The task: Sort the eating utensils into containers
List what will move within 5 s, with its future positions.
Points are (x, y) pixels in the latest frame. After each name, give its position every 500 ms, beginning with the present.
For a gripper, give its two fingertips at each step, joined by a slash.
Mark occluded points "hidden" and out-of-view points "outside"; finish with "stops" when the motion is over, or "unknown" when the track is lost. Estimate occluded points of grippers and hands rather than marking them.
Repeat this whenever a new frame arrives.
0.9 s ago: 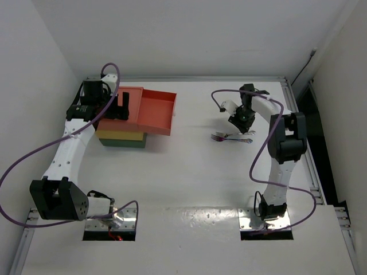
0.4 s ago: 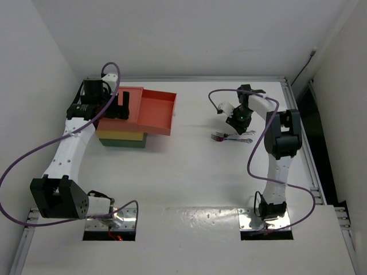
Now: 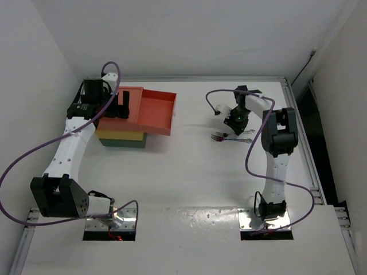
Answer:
silver fork: (235, 134) (230, 125) (192, 66) (159, 88) (154, 99) (156, 106) (158, 112) stops
iridescent purple fork: (231, 139) (228, 144) (228, 144) (228, 144) (228, 144) (228, 144) (228, 144) (228, 144) (228, 144) (227, 143) (205, 104)
robot's right gripper: (237, 135)/(238, 132) (232, 130)/(232, 130) (197, 69)/(197, 69) (155, 95)/(155, 95) (152, 102)/(153, 102) (156, 112)/(157, 111) (156, 100)/(160, 97) (215, 128)/(218, 124) (229, 144)/(232, 140) (229, 146)/(230, 145) (206, 107)/(206, 107)

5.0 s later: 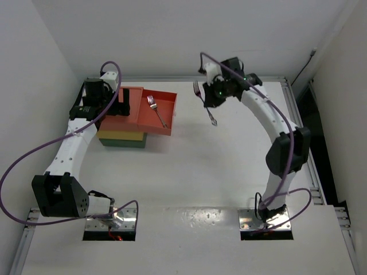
silver fork: (158, 112) (158, 112) (158, 112) (158, 112) (158, 112) (158, 112) (151, 111) (139, 110) hidden hidden hidden
iridescent purple fork: (205, 103) (171, 99) (152, 101) (154, 111) (154, 113) (154, 113) (146, 113) (135, 112) hidden hidden hidden
red drawer: (156, 112) (156, 112) (156, 112) (156, 112) (156, 112) (156, 112) (148, 111) (135, 110) (124, 109) stops
robot's right gripper: (206, 107)/(206, 107) (161, 79)/(161, 79) (152, 104)/(153, 104) (153, 112)/(156, 110) (160, 90)/(161, 90) (184, 110)/(184, 110) (170, 112)/(171, 112) (154, 119)/(154, 119) (139, 117)/(140, 117) (147, 126)/(149, 125) (215, 106)/(226, 101)

